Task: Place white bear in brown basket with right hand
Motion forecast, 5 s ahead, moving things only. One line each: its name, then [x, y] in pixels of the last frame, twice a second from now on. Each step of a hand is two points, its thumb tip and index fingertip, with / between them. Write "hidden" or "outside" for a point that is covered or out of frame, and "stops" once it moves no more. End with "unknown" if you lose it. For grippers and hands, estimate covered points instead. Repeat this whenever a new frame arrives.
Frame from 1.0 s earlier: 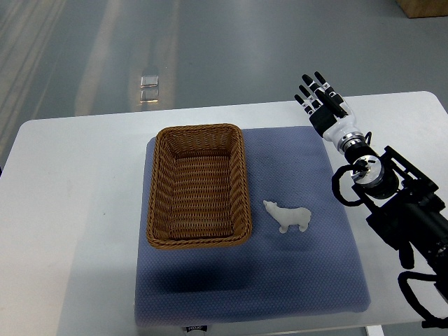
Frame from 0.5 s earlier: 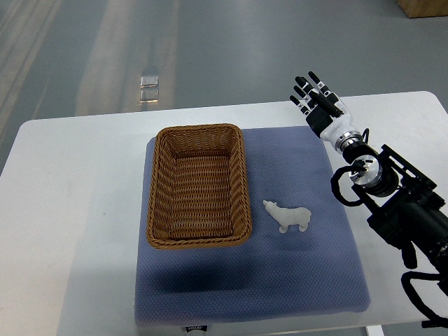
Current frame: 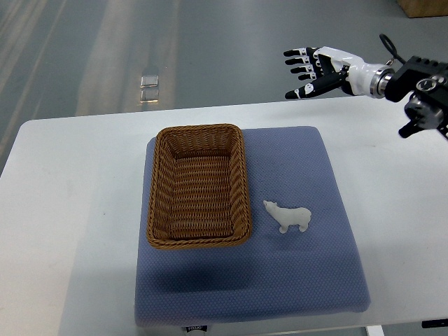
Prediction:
white toy bear: [288, 216] [288, 216] [288, 216] [288, 216] [288, 216] [288, 216] [293, 203] [307, 171] [322, 92] [225, 117] [187, 158]
black and white robot hand: [286, 96]/[284, 54] [333, 144]/[312, 108] [316, 177]/[303, 144] [303, 204]/[295, 173] [289, 221]/[285, 191] [288, 227]/[282, 202] [293, 216]/[288, 193] [304, 181]/[304, 161] [320, 103]/[321, 80] [222, 126]/[222, 105] [184, 168]/[184, 148]

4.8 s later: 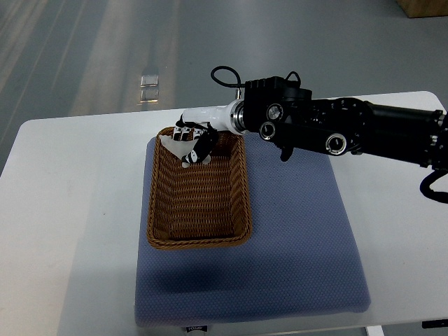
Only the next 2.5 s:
white toy bear: [186, 150] [190, 169] [193, 181] stops
black and white robot hand: [183, 160]/[182, 139] [187, 179]/[187, 159] [193, 181]/[189, 153] [224, 119]/[227, 83] [284, 60]/[295, 29] [335, 86]/[323, 61]

